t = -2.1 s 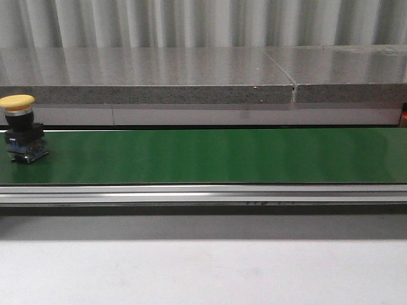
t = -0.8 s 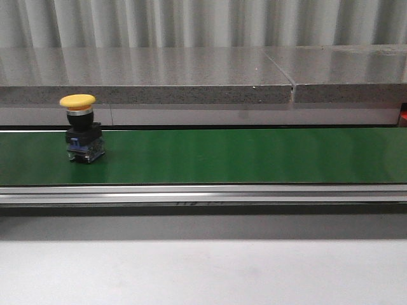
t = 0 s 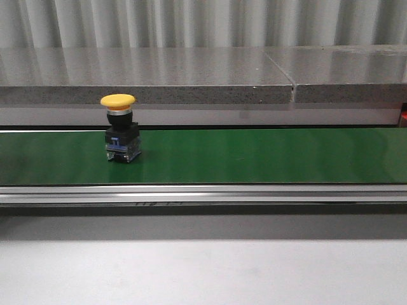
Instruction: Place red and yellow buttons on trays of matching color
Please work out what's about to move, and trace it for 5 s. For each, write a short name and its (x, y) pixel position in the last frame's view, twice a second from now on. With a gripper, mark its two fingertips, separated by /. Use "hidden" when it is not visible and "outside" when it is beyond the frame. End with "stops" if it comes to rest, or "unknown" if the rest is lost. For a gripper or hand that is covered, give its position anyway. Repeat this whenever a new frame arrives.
yellow mushroom push button: (121, 128) (144, 128) (165, 128) (188, 128) (212, 128) (237, 127) (261, 127) (314, 112) (386, 88) hidden hidden
red mushroom push button: hidden hidden (3, 136) (15, 133) (36, 133) (60, 132) (85, 132) (109, 132) (134, 132) (158, 131) (183, 131)
robot's right gripper: outside outside outside outside (400, 2)/outside (290, 57)/(332, 59) (251, 106)/(288, 103) (269, 115)/(290, 112) (371, 68)/(401, 70) outside outside

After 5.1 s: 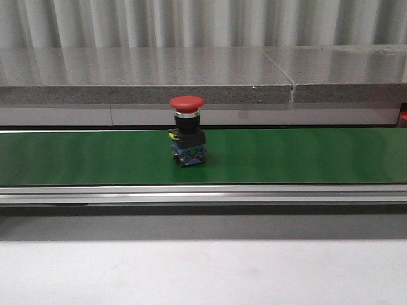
red mushroom push button: (188, 131) (212, 130) (237, 130) (262, 130) (290, 129) (317, 129) (341, 124) (354, 104) hidden hidden hidden
robot's right gripper: outside outside outside outside outside (356, 106)/(394, 103) (331, 119)/(356, 116) (361, 73)/(384, 72) outside outside outside

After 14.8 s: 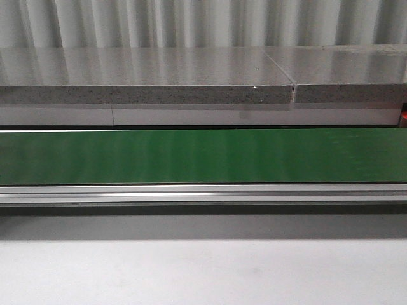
yellow mushroom push button: hidden hidden hidden (33, 126) (56, 125) (79, 125) (100, 125) (121, 125) (141, 125) (167, 124) (189, 124)

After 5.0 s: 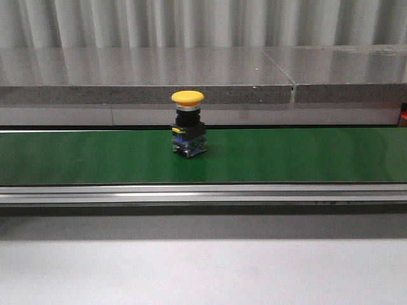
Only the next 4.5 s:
yellow mushroom push button: (189, 124) (211, 124) (232, 123) (254, 123) (274, 122) (294, 121) (321, 105) (357, 61) hidden hidden
red mushroom push button: hidden hidden hidden (20, 131) (43, 131) (65, 130) (88, 130) (111, 130) (134, 130) (157, 129)
robot's right gripper: outside outside outside outside (340, 56)/(384, 57) (302, 117)/(337, 113) (310, 106)/(330, 104) outside outside outside

